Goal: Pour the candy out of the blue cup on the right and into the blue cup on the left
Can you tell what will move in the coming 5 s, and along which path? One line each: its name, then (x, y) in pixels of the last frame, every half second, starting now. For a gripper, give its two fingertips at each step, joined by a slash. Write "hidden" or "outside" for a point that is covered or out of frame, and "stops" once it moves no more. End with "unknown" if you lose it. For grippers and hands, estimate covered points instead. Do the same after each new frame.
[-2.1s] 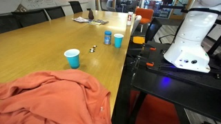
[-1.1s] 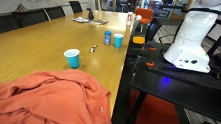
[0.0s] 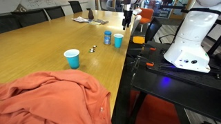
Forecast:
blue plastic cup: (118, 40) (118, 40) (118, 40) (118, 40) (118, 40) (113, 35) (106, 25) (101, 21) (97, 21) (87, 25) (79, 28)
gripper: (128, 27)/(124, 30) (125, 31)/(122, 34) (122, 32)/(119, 35) (121, 35)/(119, 37) (120, 37)/(119, 37) (117, 33)/(116, 33) (109, 22)/(109, 22) (101, 16)/(101, 17) (100, 18)/(100, 18) (87, 20)/(87, 20) (80, 24)/(80, 24)

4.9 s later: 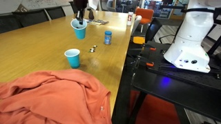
blue plastic cup: (79, 28) (77, 29) (76, 30) (76, 31) (75, 31) (76, 35) (75, 38) (74, 39) (74, 38) (75, 37) (74, 35)
wrapped candies: (79, 30) (77, 31) (77, 32) (77, 32) (77, 33) (76, 37) hidden hidden hidden hidden hidden
gripper: (81, 23)/(81, 24) (77, 23)/(77, 24) (76, 25)/(76, 26) (77, 26)/(77, 26) (76, 26)/(76, 26) (75, 29)/(75, 29) (72, 34)/(72, 34) (69, 32)/(69, 32) (69, 32)/(69, 33) (70, 33)/(71, 34) (68, 32)/(69, 33)

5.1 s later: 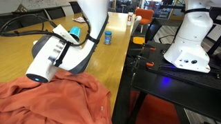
blue plastic cup: (74, 35) (74, 35) (73, 34) (73, 32) (73, 31) (76, 30) (82, 26) (85, 29) (93, 31) (104, 28) (105, 24)
gripper: (68, 32)/(69, 33) (68, 33)/(68, 33) (67, 32)/(68, 32) (66, 30)/(67, 30) (66, 29)/(66, 30) (72, 28)/(72, 28) (78, 20)/(78, 20) (85, 23)/(85, 24) (96, 25)/(96, 26) (108, 24)/(108, 24) (111, 24)/(111, 25)

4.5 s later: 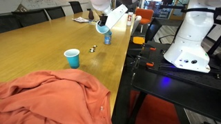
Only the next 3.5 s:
blue plastic cup: (104, 28) (105, 24) (106, 20) (108, 21) (109, 31) (113, 41) (116, 44) (116, 45)
gripper: (107, 24)/(107, 24) (111, 25)/(111, 25) (111, 18)/(110, 18) (112, 19)/(112, 19) (112, 29)/(112, 29) (118, 42)/(118, 42) (120, 43)/(120, 43) (121, 43)/(119, 43)

